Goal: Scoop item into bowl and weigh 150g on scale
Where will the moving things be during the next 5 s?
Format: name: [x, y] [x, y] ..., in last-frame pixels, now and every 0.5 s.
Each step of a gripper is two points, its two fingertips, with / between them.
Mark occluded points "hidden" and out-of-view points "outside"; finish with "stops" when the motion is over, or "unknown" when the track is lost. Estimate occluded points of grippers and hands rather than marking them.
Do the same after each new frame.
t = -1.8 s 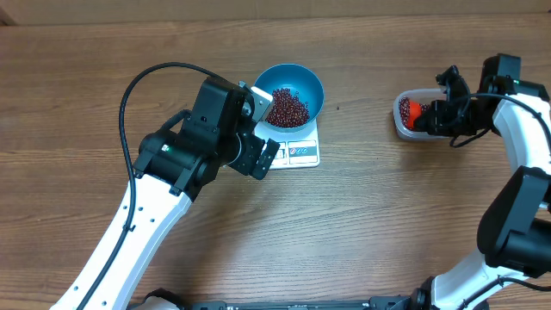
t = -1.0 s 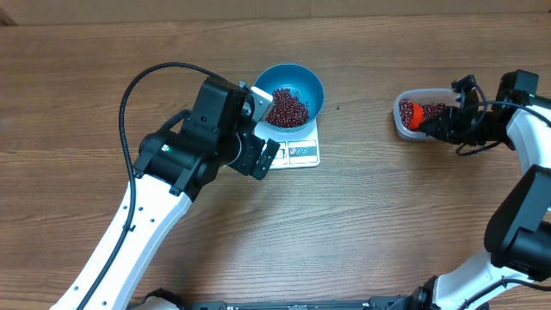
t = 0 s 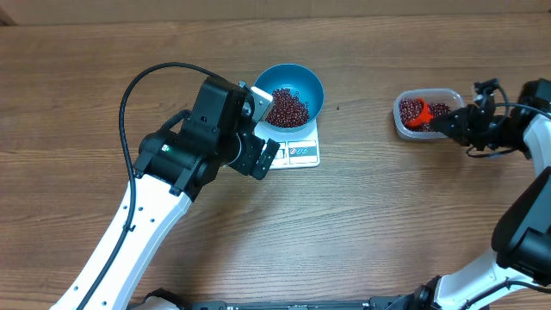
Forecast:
orange measuring scoop: [422, 115] [429, 115] [432, 110] [432, 100] [410, 91] [357, 87] [307, 87] [306, 89] [305, 87] [299, 86] [297, 84]
robot's right gripper: [431, 124]/[431, 124] [445, 126]/[445, 126] [451, 128]/[451, 128] [450, 118]/[450, 118] [437, 113]/[437, 113] [376, 94]/[376, 94] [331, 98]/[331, 98] [330, 99]/[330, 99] [330, 98]/[330, 98] [323, 98]/[323, 98] [323, 96]/[323, 95]

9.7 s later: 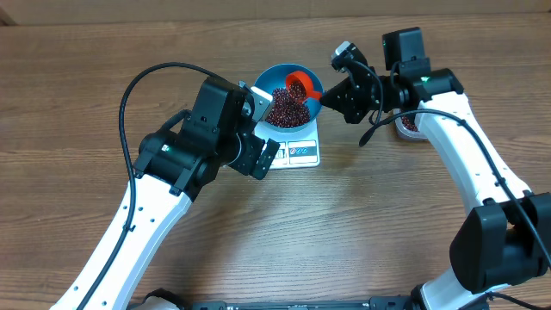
orange measuring scoop: [302, 87] [301, 85] [300, 83] [295, 84] [299, 83] [300, 82] [314, 75] [332, 66] [354, 73] [379, 89] [403, 105]
robot's right gripper: [324, 99]/[324, 99] [318, 94]/[318, 94] [318, 96]/[318, 96] [314, 98]/[314, 98] [315, 97]/[315, 97] [313, 97]/[313, 97] [315, 97]/[315, 97] [321, 91]/[321, 91] [428, 97]/[428, 97] [428, 119]/[428, 119] [416, 122]/[416, 122]

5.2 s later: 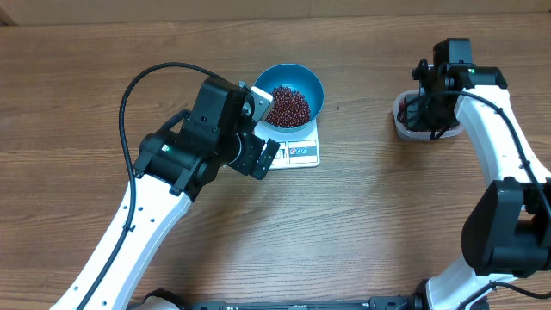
orange measuring scoop: [413, 111] [416, 112] [420, 113] [422, 111] [420, 102] [386, 77] [325, 73] [316, 78] [308, 84] [300, 89] [300, 87]
robot's right gripper: [413, 122]/[413, 122] [415, 120]/[415, 120] [426, 121]/[426, 121] [437, 121]/[437, 121] [438, 115]/[438, 115] [401, 90]/[401, 90] [337, 92]/[337, 92] [329, 96]/[329, 96] [316, 103]/[316, 103] stops

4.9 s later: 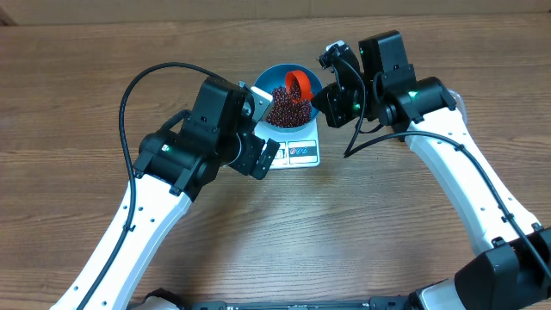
orange measuring scoop: [300, 88] [300, 84] [299, 86] [303, 84] [304, 89] [354, 92] [404, 96] [455, 99] hidden hidden [398, 80]
robot's right gripper: [316, 102]/[316, 102] [316, 99]/[316, 99] [317, 99]/[317, 99] [319, 98]/[319, 98] [320, 104]/[320, 104] [331, 92]/[331, 92] [417, 77]/[417, 77] [463, 110]/[463, 110] [438, 114]/[438, 114] [444, 116]/[444, 116] [390, 77]/[390, 77]

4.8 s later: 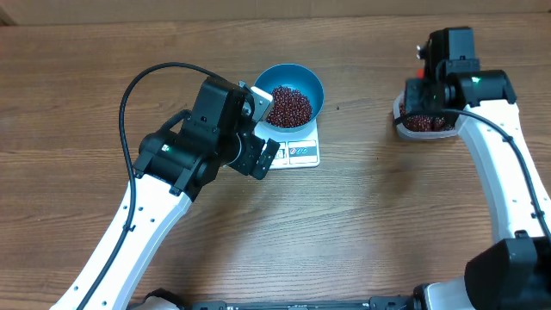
orange measuring scoop: [422, 78] [363, 83] [304, 89] [295, 88] [295, 95] [292, 97] [297, 94] [297, 87] [298, 77] [298, 78] [298, 82]
robot's right gripper: [417, 96]/[417, 96] [344, 89]/[344, 89] [313, 102]/[313, 102] [311, 98]/[311, 98] [310, 106]/[310, 106] [306, 108]/[306, 108] [311, 103]/[311, 103] [313, 94]/[313, 93] [314, 89]/[314, 89] [311, 96]/[311, 96] [314, 95]/[314, 95]

